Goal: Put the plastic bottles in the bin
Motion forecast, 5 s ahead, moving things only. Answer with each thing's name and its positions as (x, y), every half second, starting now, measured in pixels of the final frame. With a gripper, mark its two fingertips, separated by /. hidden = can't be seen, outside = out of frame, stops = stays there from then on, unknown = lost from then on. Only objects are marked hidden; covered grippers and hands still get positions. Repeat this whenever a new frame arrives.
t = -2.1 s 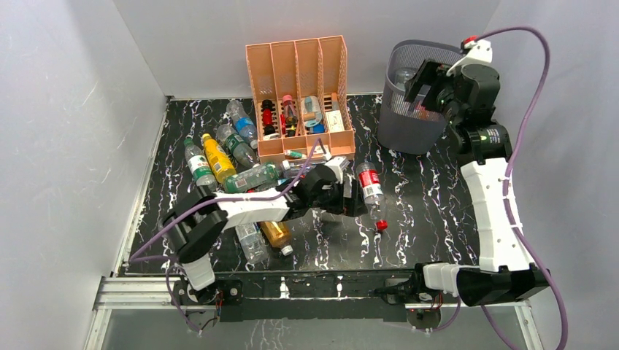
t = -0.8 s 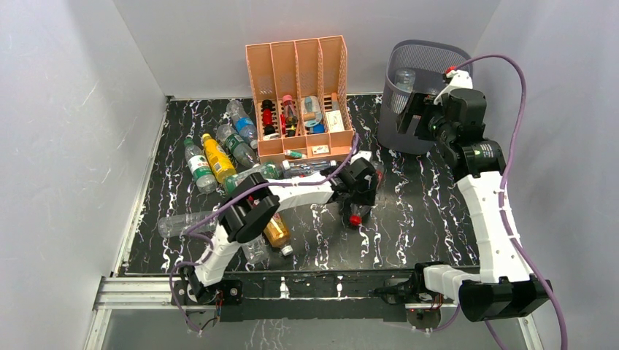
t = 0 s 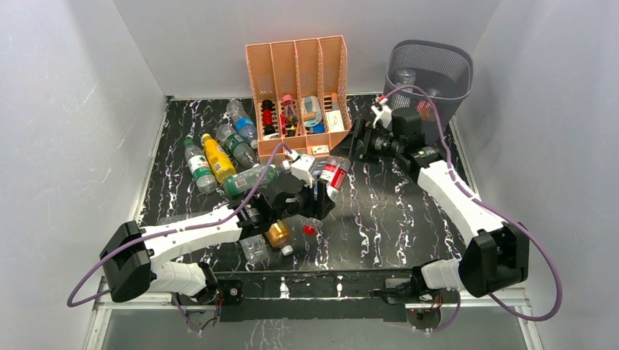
clear bottle with red label: (328, 189) (329, 188) (329, 188) (338, 161) (368, 112) (405, 68) (439, 51) (431, 83) (411, 94) (406, 97) (405, 98)
left gripper: (331, 210)/(324, 180) (334, 207)/(326, 178) (336, 209)/(329, 180) (324, 209)/(316, 178) (319, 208)/(309, 179) (316, 211)/(307, 182) (310, 215)/(304, 186) (300, 224)/(295, 192) (298, 229)/(294, 197) (297, 231)/(293, 199) (295, 234)/(293, 205)
right gripper: (333, 152)/(353, 161) (326, 158)/(348, 167) (327, 159)/(348, 167) (335, 132)/(355, 143) (369, 84)/(386, 100) (406, 52)/(420, 67) (435, 38)/(450, 50) (432, 46)/(449, 57) (426, 47)/(443, 58) (410, 57)/(430, 74) (392, 72)/(416, 92)

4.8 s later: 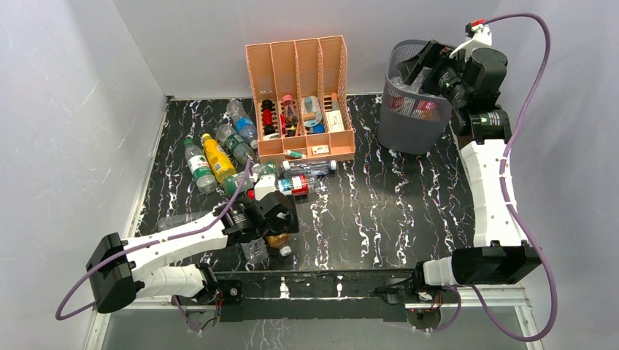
amber tea bottle: (272, 228) (275, 228) (276, 226) (279, 221) (282, 216) (284, 211) (287, 206) (289, 200) (292, 195) (295, 190) (297, 184)
left gripper: (296, 232)/(293, 200) (294, 239)/(296, 214) (287, 239)/(299, 218) (288, 236)/(298, 215) (290, 233)/(296, 212) (291, 230)/(295, 208) (293, 226)/(294, 205) (295, 223)/(293, 201) (296, 220)/(292, 198) (298, 217)/(290, 194) (300, 214)/(289, 191)
right gripper: (399, 67)/(420, 88) (377, 81)/(406, 102) (373, 99)/(397, 116) (368, 106)/(390, 123) (362, 113)/(383, 129) (357, 119)/(377, 135) (351, 125)/(370, 142) (346, 132)/(363, 148) (340, 138)/(357, 154) (335, 144)/(350, 161) (330, 151)/(344, 167)

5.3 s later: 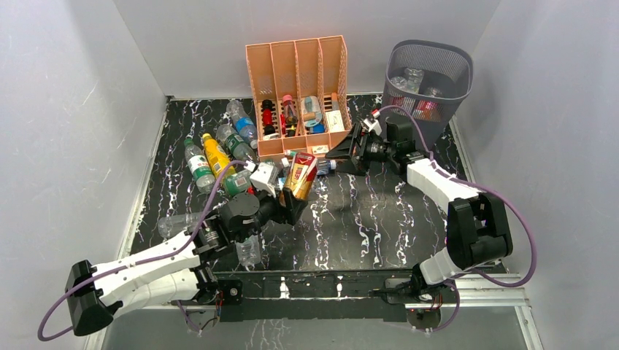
amber tea bottle: (299, 181) (304, 179) (309, 177) (316, 174) (318, 173) (328, 159) (339, 142) (370, 104) (408, 69) (439, 48) (437, 51)
left gripper: (301, 212)/(288, 189) (307, 210)/(295, 187) (313, 208)/(301, 184) (321, 204)/(309, 181) (325, 203)/(312, 180) (323, 204)/(308, 182) (319, 206)/(303, 186) (316, 207)/(298, 188) stops
right gripper: (326, 155)/(339, 171) (322, 153)/(334, 170) (319, 155)/(332, 170) (315, 157)/(332, 172) (313, 161)/(332, 173) (322, 146)/(342, 157) (335, 127)/(354, 138) (369, 88)/(388, 103) (411, 55)/(428, 74) (444, 36)/(460, 58) (434, 48)/(449, 70)

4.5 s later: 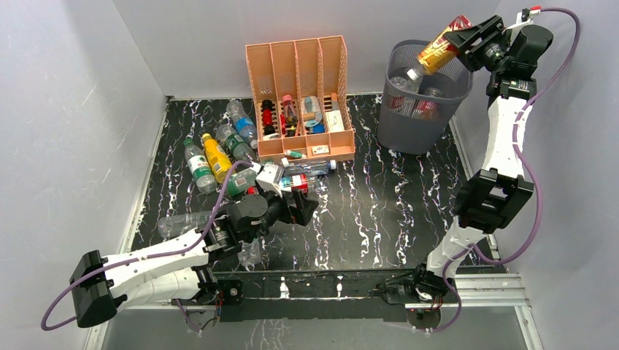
amber tea bottle: (440, 47) (437, 51) (433, 54) (430, 57) (426, 60) (423, 64) (419, 67) (416, 70) (413, 73) (409, 77) (406, 80)
red-capped bottle with teal and red label: (287, 187) (288, 188) (289, 189) (290, 190) (290, 192) (291, 193) (292, 194) (293, 195) stops
left gripper: (315, 210)/(297, 189) (312, 210)/(296, 190) (310, 210)/(296, 190) (307, 210)/(295, 190) (304, 210)/(294, 190) (301, 210)/(294, 190) (298, 210)/(293, 190) (295, 210)/(292, 190) (293, 210)/(292, 190) (290, 210)/(291, 190) (287, 210)/(290, 190)
right gripper: (445, 35)/(461, 57) (433, 48)/(449, 71) (421, 62)/(436, 85) (409, 75)/(424, 99) (397, 89)/(411, 113) (386, 102)/(399, 126) (374, 116)/(387, 140) (362, 129)/(374, 154) (350, 142)/(362, 168) (338, 156)/(349, 182) (326, 169)/(337, 196)

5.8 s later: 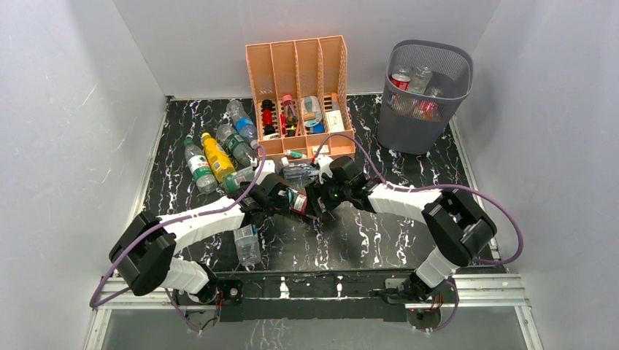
red-capped bottle with teal and red label: (296, 201) (296, 201) (298, 192) (307, 164) (322, 120) (357, 76) (410, 54) (436, 61) (425, 82) stops
left gripper: (282, 210)/(289, 190) (281, 209)/(287, 187) (282, 205)/(280, 176) (281, 202)/(275, 170) stops
right gripper: (308, 190)/(317, 218) (308, 189)/(316, 216) (311, 183)/(317, 211) (323, 160)/(326, 190) (340, 126)/(340, 156) (375, 85)/(368, 118) (418, 69)/(417, 95) (441, 71)/(452, 90) (441, 67)/(460, 88) (407, 73)/(430, 93) (361, 90)/(387, 105)

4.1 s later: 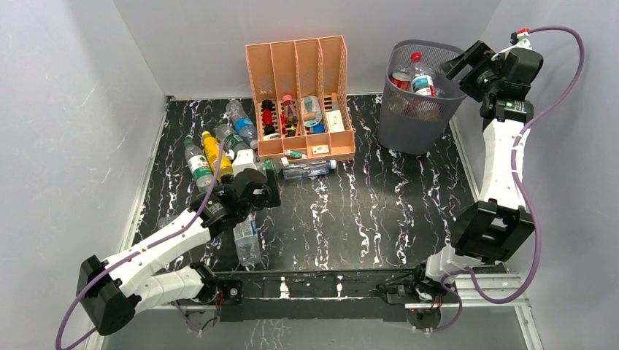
clear bottle with white cap: (309, 168) (309, 168) (309, 168) (309, 168) (309, 168) (308, 169) (306, 170) (304, 173) (302, 177) (300, 181) (298, 184)
right gripper: (441, 67)/(461, 88) (398, 75)/(422, 94) (351, 98)/(377, 112) (326, 129)/(349, 137) (318, 146)/(338, 151) (314, 157)/(332, 160) (311, 165)/(328, 168) (308, 170)/(325, 175) (306, 174)/(322, 182) (304, 177)/(319, 190) (302, 181)/(316, 197)

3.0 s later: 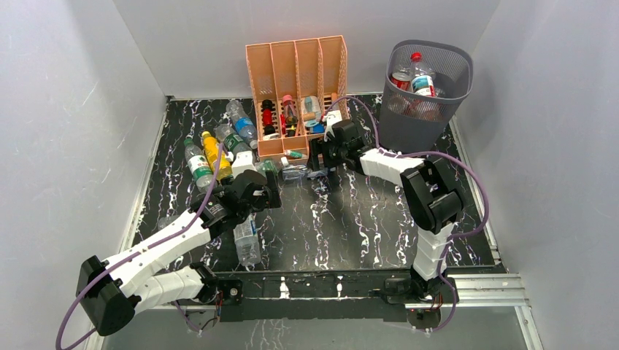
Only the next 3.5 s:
clear bottle with white cap: (306, 170) (304, 174) (302, 177) (299, 181) (297, 184) (295, 188) (293, 192) (292, 193)
right gripper: (310, 166)/(328, 168) (308, 170)/(325, 176) (306, 174)/(322, 183) (304, 178)/(319, 190) (302, 182)/(316, 198) (299, 186)/(313, 205) (297, 189)/(310, 213) (296, 191)/(309, 217)

